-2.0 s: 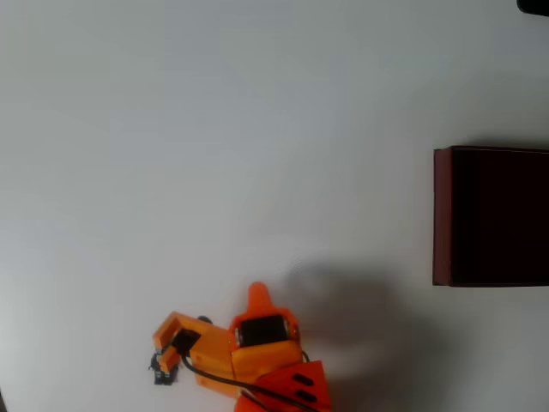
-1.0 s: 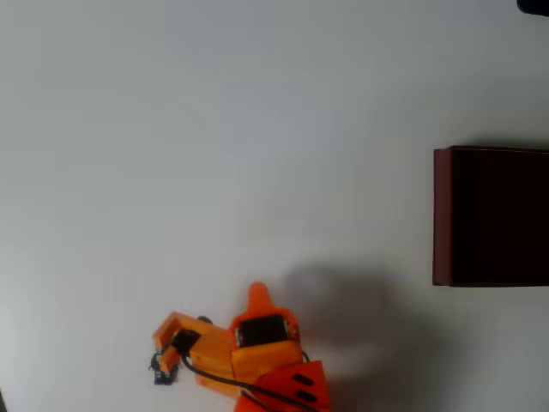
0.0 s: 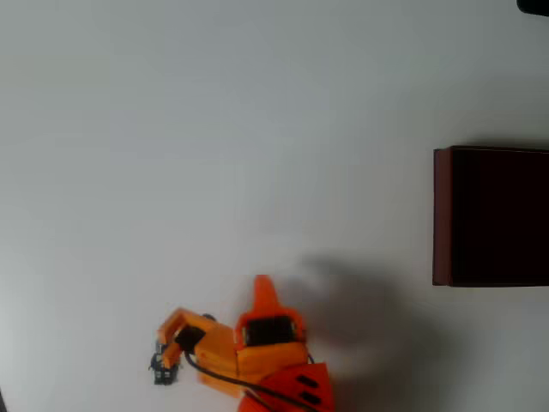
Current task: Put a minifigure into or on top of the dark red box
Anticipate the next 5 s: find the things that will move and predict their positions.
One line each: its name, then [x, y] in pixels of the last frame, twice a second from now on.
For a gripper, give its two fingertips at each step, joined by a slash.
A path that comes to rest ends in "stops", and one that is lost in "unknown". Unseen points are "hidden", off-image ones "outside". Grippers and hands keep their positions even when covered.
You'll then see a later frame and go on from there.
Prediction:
gripper: [269, 287]/[269, 280] [299, 285]/[323, 272] [316, 316]/[349, 308] [224, 340]/[253, 320] [154, 373]/[185, 355] [148, 372]/[185, 365] [159, 378]/[192, 383] [158, 376]/[189, 381] [156, 382]/[190, 384] [148, 381]/[182, 382] [139, 375]/[173, 376]

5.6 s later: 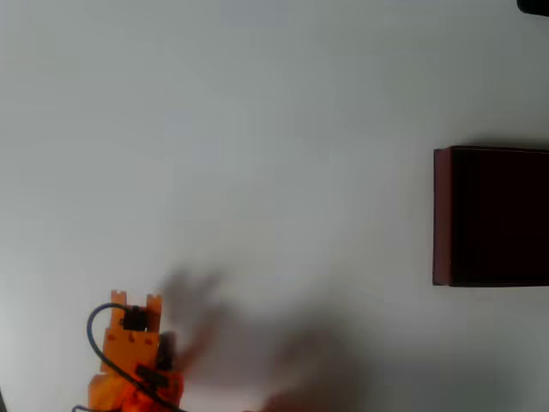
black minifigure: [161, 358] hidden hidden hidden [142, 323] hidden hidden hidden [317, 268] [375, 242] [432, 216]
gripper: [137, 374]/[170, 376] [136, 370]/[138, 370] [143, 360]/[161, 360] [126, 345]/[149, 346] [127, 335]/[153, 336] [120, 326]/[141, 327] [120, 323]/[129, 324] [183, 316]/[192, 315] [331, 284]/[341, 282] [444, 237]/[454, 234] [479, 227]/[505, 220]

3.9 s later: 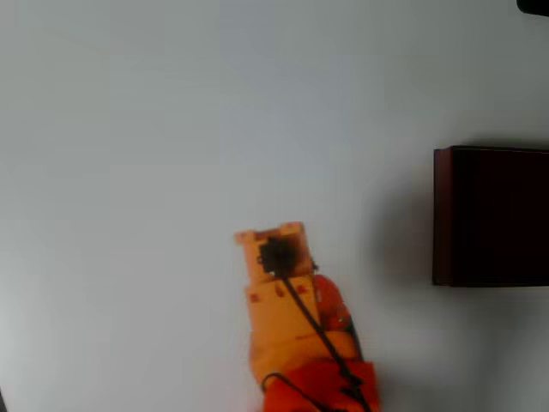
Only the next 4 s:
black minifigure: [305, 273] [363, 247] [421, 221] [479, 196] stops
gripper: [298, 282]/[308, 280] [430, 247]/[440, 245] [478, 223]/[498, 218] [445, 218]/[465, 206] [245, 248]/[245, 248] [187, 310]/[187, 310] [182, 319]/[182, 319] [176, 327]/[174, 324] [177, 327]/[177, 327]

